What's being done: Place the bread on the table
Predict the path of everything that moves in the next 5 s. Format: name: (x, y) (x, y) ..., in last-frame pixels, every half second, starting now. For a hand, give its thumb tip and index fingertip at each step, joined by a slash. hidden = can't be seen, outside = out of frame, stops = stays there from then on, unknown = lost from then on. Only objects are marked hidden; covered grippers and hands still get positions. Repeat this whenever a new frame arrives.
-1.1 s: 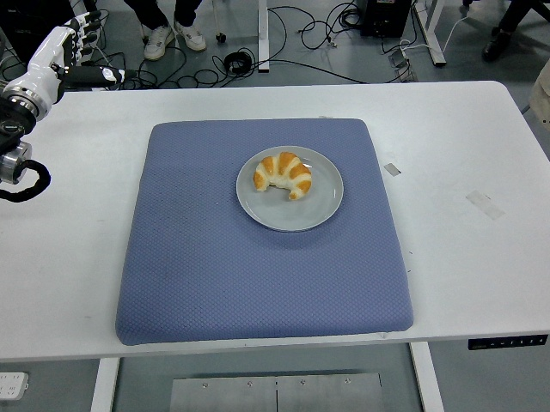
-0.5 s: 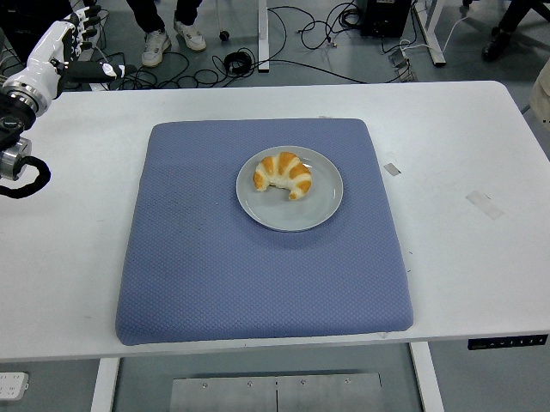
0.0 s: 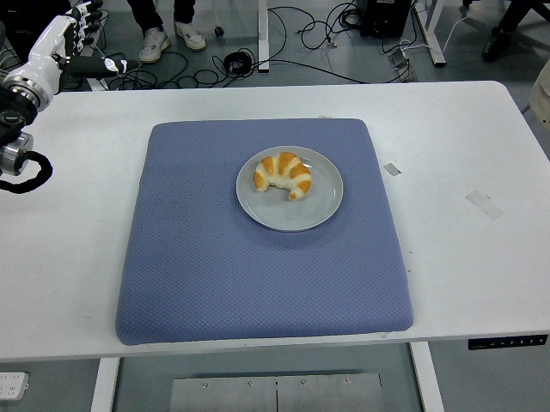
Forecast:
white and black robot hand: (137, 64)/(101, 3) (177, 68)/(148, 0) (216, 89)/(206, 12) (245, 117)/(248, 40) (267, 145)/(278, 73) (275, 169)/(290, 100) (275, 184)/(295, 120) (274, 195)/(298, 134) (269, 199)/(295, 145) (277, 192)/(302, 143) (283, 191)/(302, 160)

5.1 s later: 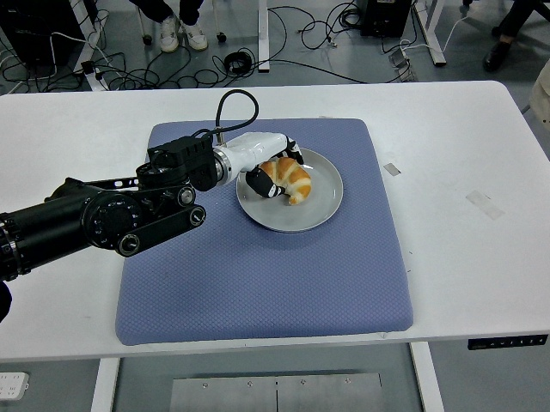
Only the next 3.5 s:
croissant bread: (284, 179) (281, 175) (252, 142) (194, 138) (176, 144) (177, 146) stops
white and black robot hand: (284, 191)/(302, 163) (283, 183)/(299, 160) (254, 150)/(268, 127) (195, 147)/(207, 124) (178, 153)/(190, 123) (182, 145)/(190, 99) (182, 100)/(177, 46) (176, 55)/(159, 9)

